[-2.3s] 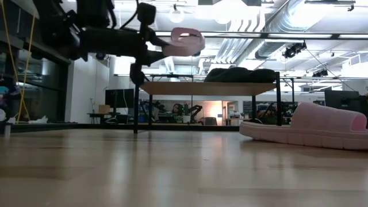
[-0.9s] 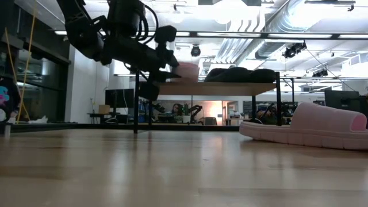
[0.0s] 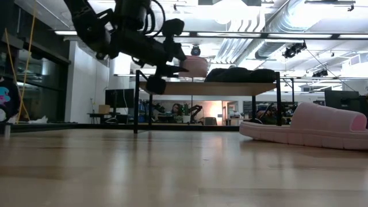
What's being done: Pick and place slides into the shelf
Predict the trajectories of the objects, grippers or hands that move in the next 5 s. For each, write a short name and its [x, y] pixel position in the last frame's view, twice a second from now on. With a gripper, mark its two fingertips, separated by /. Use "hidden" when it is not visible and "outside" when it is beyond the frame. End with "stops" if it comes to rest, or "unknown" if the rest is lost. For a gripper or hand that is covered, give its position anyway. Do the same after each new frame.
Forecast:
robot's left gripper: [189, 65]/[190, 61] [188, 70]/[190, 66] [188, 70]/[190, 66] [187, 72]/[189, 67] [191, 66]/[193, 62] [191, 70]/[193, 64] [190, 73]/[197, 59] [192, 74]/[202, 57] [195, 77]/[206, 60] [207, 68]/[216, 49] [217, 53]/[219, 25]

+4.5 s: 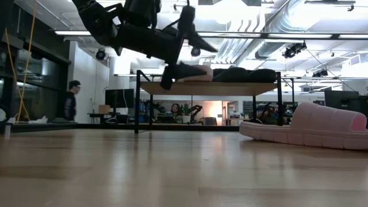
pink slide sandal: [315, 128] [315, 128] [315, 128] [315, 128] [315, 128] [315, 128] [315, 128] [315, 128] [307, 128] [302, 126] [295, 93]
robot's left gripper: [207, 68]/[216, 49] [217, 53]/[219, 25] [214, 47]/[209, 13] [213, 47]/[209, 13] [213, 45]/[208, 11] [214, 44]/[209, 9] [214, 44]/[209, 9] [214, 44]/[209, 9] [214, 44]/[209, 9] [214, 44]/[209, 9] [213, 40]/[205, 5]
robot's right gripper: outside outside outside [266, 2]/[265, 0] outside [334, 76]/[331, 67] outside/[364, 95] [365, 125]/[359, 113] [341, 128]/[338, 117] [327, 125]/[326, 118] [327, 122]/[327, 122]

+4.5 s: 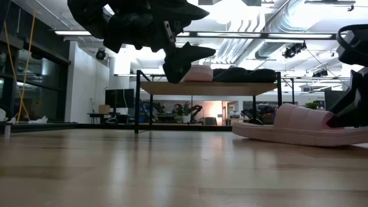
pink slide sandal: [302, 126] [295, 93] [287, 60] [279, 26] [265, 6] hidden hidden hidden hidden hidden hidden
robot's left gripper: [214, 44]/[209, 9] [213, 40]/[205, 5] [204, 6]/outside outside outside outside outside outside outside outside outside
robot's right gripper: [327, 125]/[326, 118] [327, 122]/[327, 122] [313, 68]/[313, 67] [300, 17]/[300, 17] outside outside outside outside outside outside outside

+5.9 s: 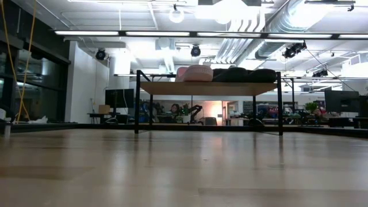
pink slide sandal: hidden hidden [208, 3] [195, 9] [174, 8] [161, 9] [155, 16] [156, 27] [159, 35] [162, 41] [164, 48]
robot's left gripper: outside outside outside outside outside outside [136, 12]/[138, 15] [141, 19]/[143, 22] [148, 34]/[150, 36] [149, 36]/[151, 38] [152, 43]/[154, 46]

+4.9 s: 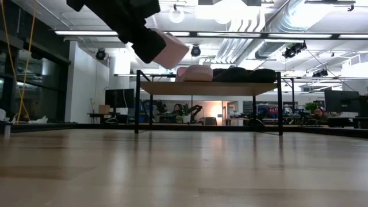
pink slide sandal: [164, 48] [162, 48] [160, 53] [163, 53] [166, 58] [167, 60] [169, 62] [165, 62] [164, 62] [162, 67] [160, 68]
robot's left gripper: [152, 42]/[154, 45] [149, 43]/[152, 45] [148, 49]/[149, 52] [147, 48]/[148, 51] [149, 54]/[150, 57] [165, 54]/[166, 58] [157, 60]/[158, 64] [154, 60]/[154, 64] [152, 57]/[152, 61] [152, 57]/[155, 70] [160, 30]/[167, 51]

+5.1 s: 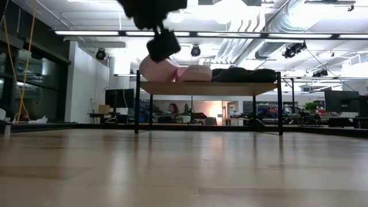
robot's left gripper: [163, 23]/[171, 43] [151, 1]/[155, 8] outside stops
robot's right gripper: outside [244, 3]/[247, 6] [220, 24]/[222, 26] [202, 46]/[204, 49] [185, 55]/[187, 58] [181, 52]/[183, 55] [176, 53]/[178, 56] [171, 63]/[174, 66] [172, 67]/[175, 69] [173, 68]/[176, 70] [175, 66]/[179, 68]

